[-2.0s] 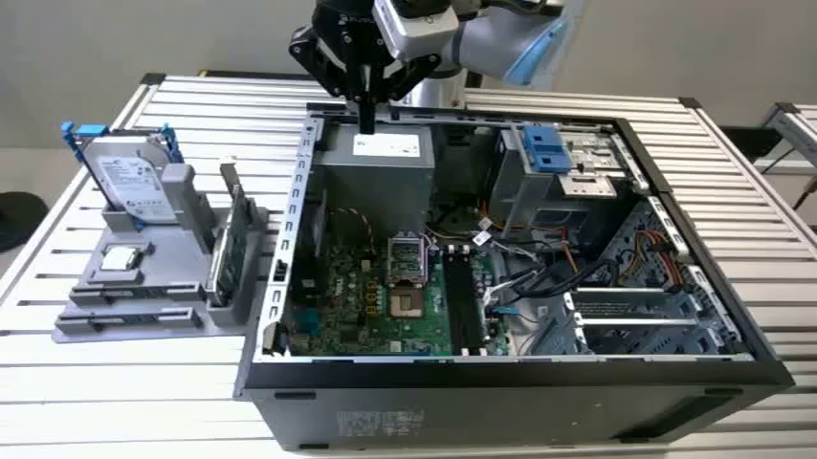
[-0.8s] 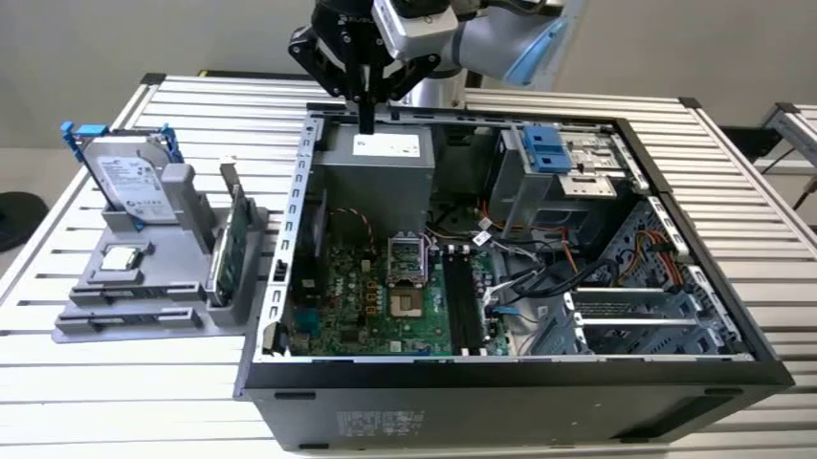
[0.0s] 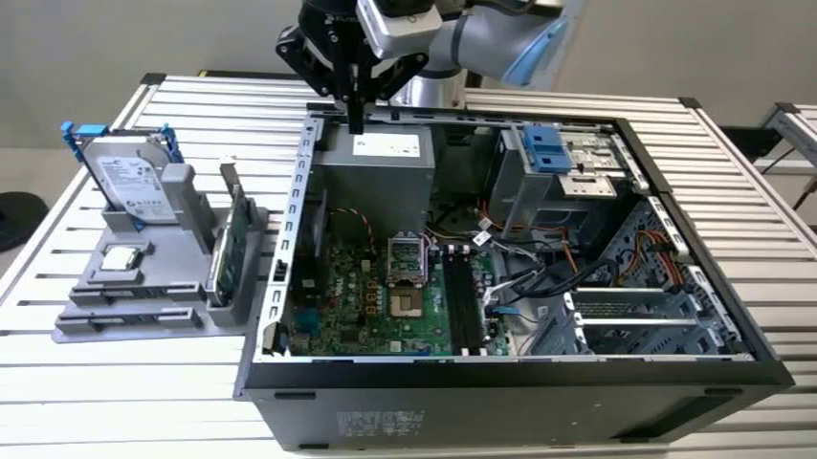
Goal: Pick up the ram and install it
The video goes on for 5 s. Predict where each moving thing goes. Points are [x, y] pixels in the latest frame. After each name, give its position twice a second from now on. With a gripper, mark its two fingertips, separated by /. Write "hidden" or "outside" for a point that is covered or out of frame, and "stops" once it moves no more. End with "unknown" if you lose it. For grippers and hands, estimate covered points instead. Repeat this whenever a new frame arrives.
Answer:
gripper: [356, 128]/[356, 128] [348, 128]/[348, 128] [338, 128]/[338, 128] [328, 128]/[328, 128] [320, 127]/[320, 127] [313, 127]/[313, 127] [306, 127]/[306, 127] [299, 127]/[299, 127] [293, 127]/[293, 127] [288, 127]/[288, 127] [283, 127]/[283, 127]

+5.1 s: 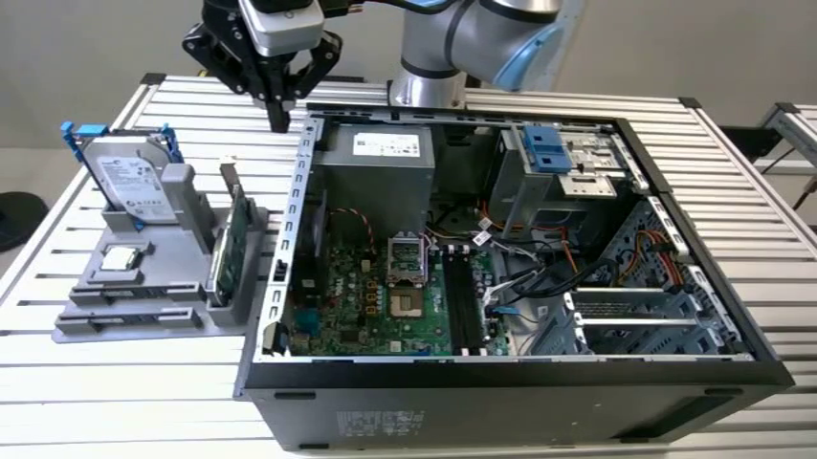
gripper: [282, 127]/[282, 127] [277, 127]/[277, 127] [273, 127]/[273, 127] [268, 127]/[268, 127] [265, 127]/[265, 127] [261, 127]/[261, 127] [254, 127]/[254, 127] [245, 127]/[245, 127] [237, 127]/[237, 127] [228, 127]/[228, 127] [220, 126]/[220, 126]

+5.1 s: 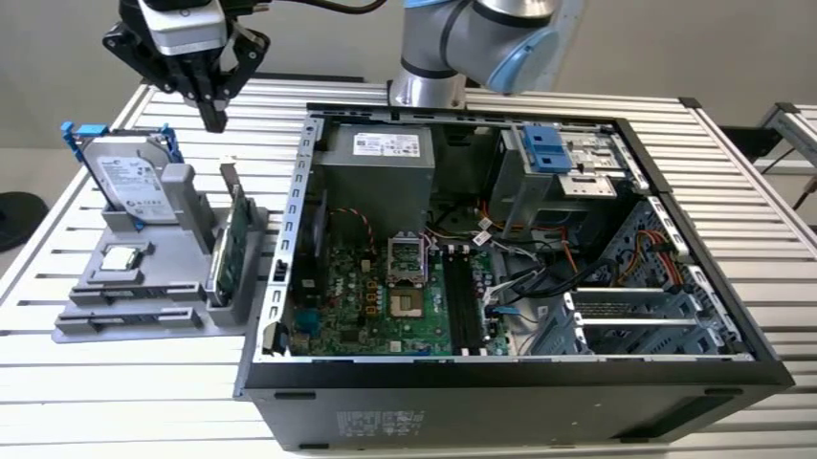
gripper: [218, 126]/[218, 126] [210, 126]/[210, 126] [201, 126]/[201, 126] [193, 126]/[193, 126] [186, 126]/[186, 126] [180, 126]/[180, 126] [175, 126]/[175, 126] [171, 126]/[171, 126] [170, 126]/[170, 126] [170, 126]/[170, 126] [206, 119]/[126, 113]

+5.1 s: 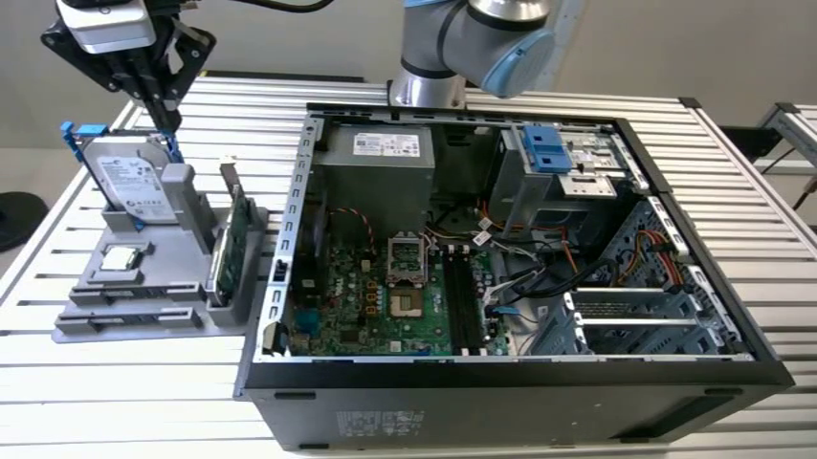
gripper: [211, 118]/[118, 111] [211, 118]/[118, 111] [211, 118]/[118, 112] [212, 120]/[118, 113] [211, 122]/[118, 115] [210, 126]/[115, 119] [205, 128]/[110, 121] [195, 131]/[99, 124] [183, 135]/[86, 128] [169, 138]/[71, 131] [157, 141]/[57, 134]

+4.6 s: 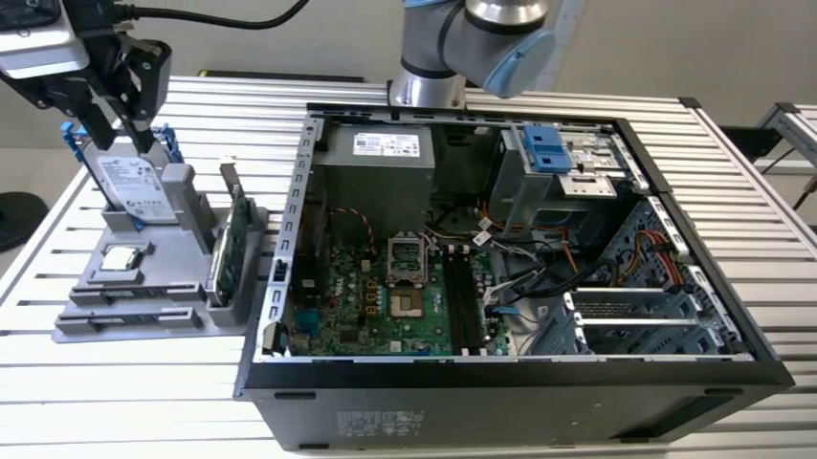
gripper: [166, 139]/[68, 132] [154, 141]/[55, 134] [142, 143]/[42, 136] [130, 145]/[29, 138] [123, 147]/[22, 140] [118, 147]/[17, 140] [118, 147]/[17, 140] [118, 147]/[17, 140] [117, 148]/[17, 140] [116, 150]/[21, 138] [115, 153]/[24, 136]

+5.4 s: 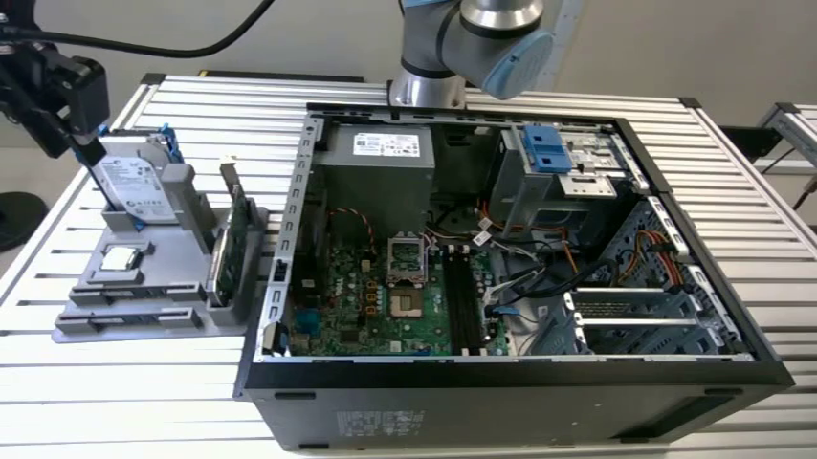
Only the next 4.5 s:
gripper: [114, 155]/[27, 135] [115, 161]/[31, 138] [115, 168]/[37, 142] [116, 174]/[42, 146] [115, 181]/[47, 150] [114, 187]/[52, 153] [113, 193]/[56, 156] [112, 198]/[60, 158] [110, 202]/[64, 160] [108, 206]/[68, 161]

